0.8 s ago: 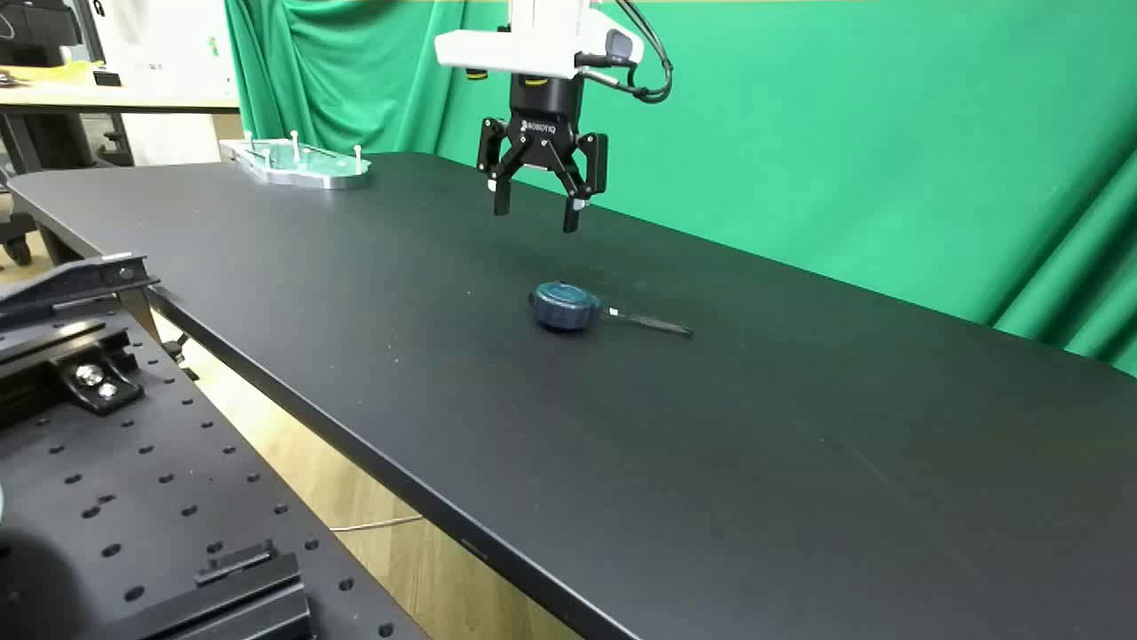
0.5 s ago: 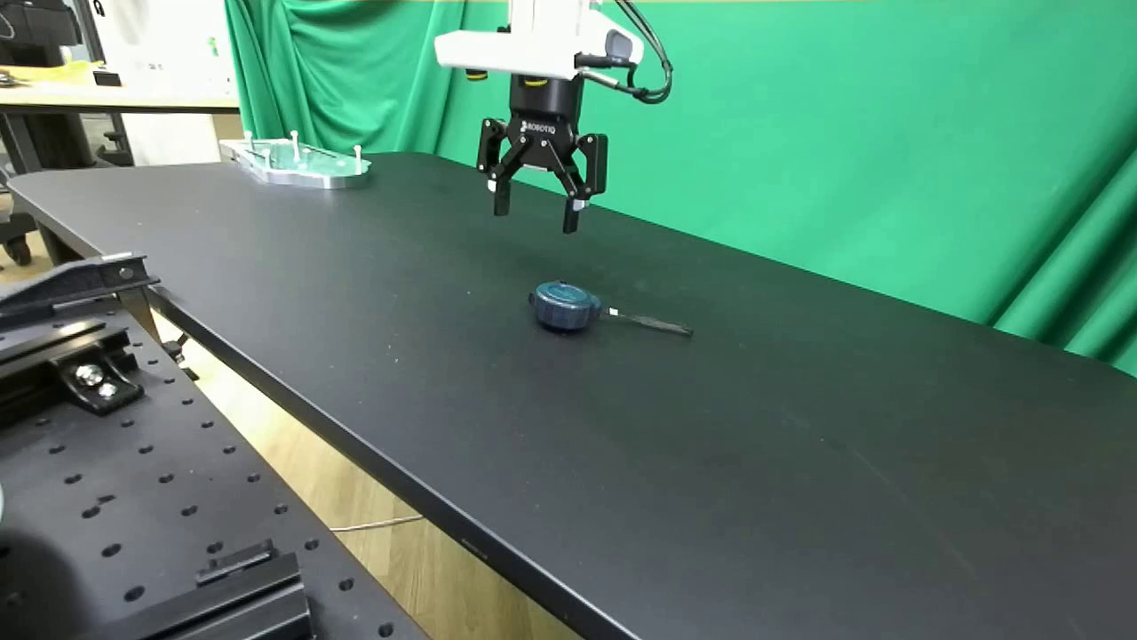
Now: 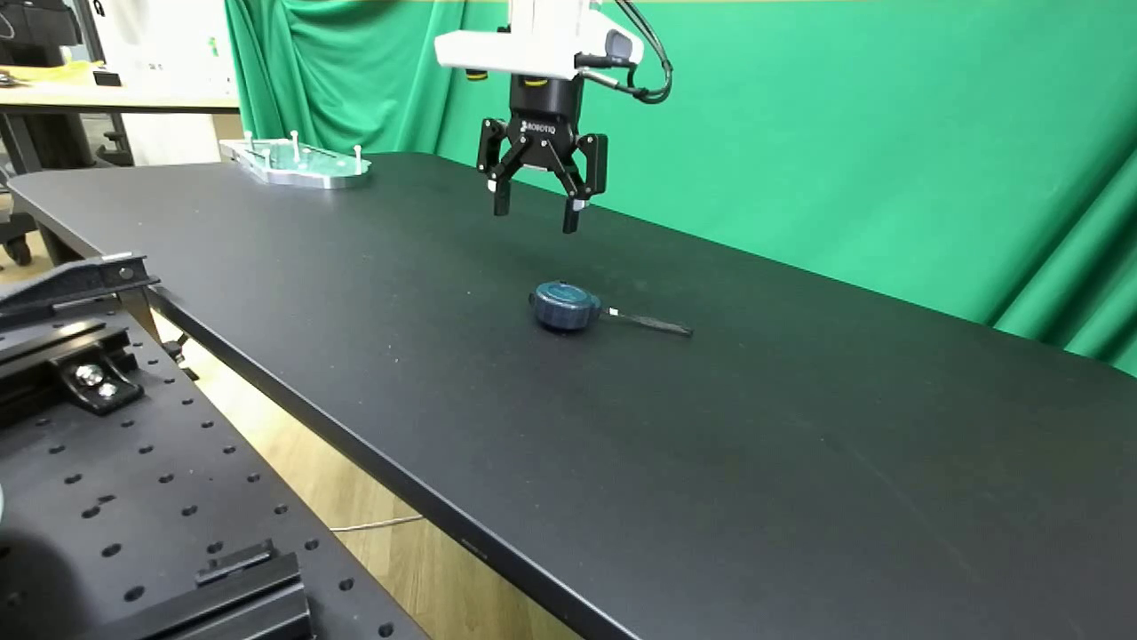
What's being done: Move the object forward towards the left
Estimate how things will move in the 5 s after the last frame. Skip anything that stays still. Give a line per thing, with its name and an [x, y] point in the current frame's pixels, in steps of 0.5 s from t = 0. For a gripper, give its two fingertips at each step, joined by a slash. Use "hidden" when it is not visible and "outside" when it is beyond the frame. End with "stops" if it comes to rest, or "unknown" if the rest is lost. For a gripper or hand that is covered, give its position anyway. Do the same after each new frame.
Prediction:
dark blue tape measure: [565, 306] [565, 306] [565, 306] [565, 306] [565, 306] [565, 306] [565, 306] [563, 305] [553, 293] [535, 259] [514, 237]
gripper: [567, 232]/[503, 216] [562, 239]/[497, 223] [556, 263]/[487, 246] [590, 275]/[518, 254] [594, 294]/[523, 270] [590, 320]/[523, 291] [590, 321]/[526, 291] [590, 322]/[541, 300] [582, 317]/[535, 297] [563, 271]/[517, 256] [538, 248]/[494, 238]

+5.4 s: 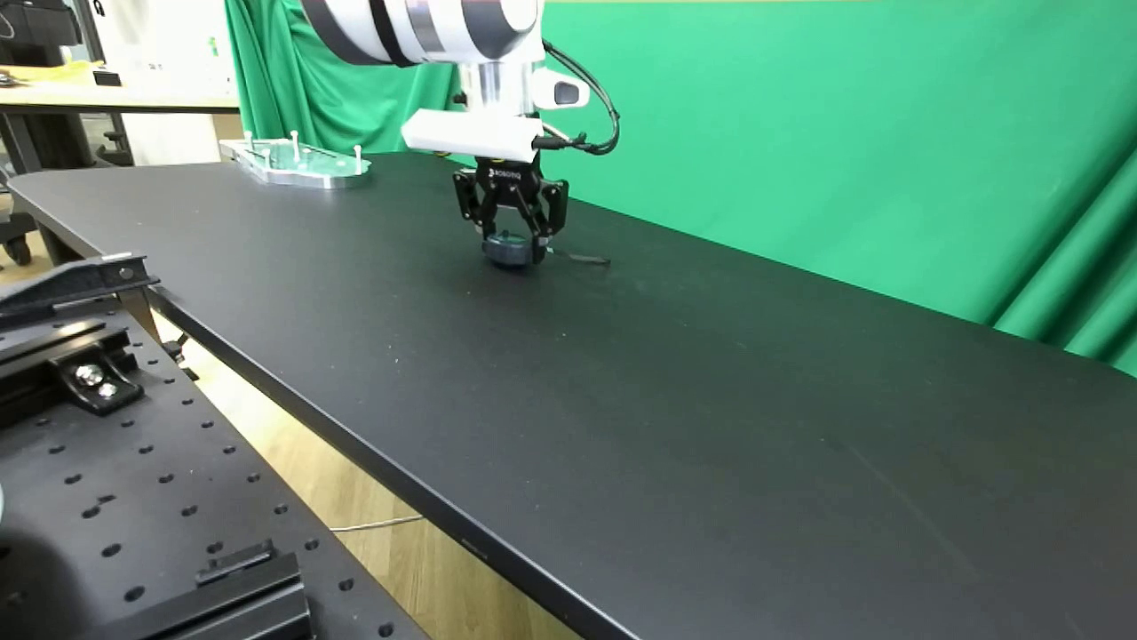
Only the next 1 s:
gripper: [535, 260]/[492, 252] [539, 254]/[484, 244] [539, 240]/[479, 230]

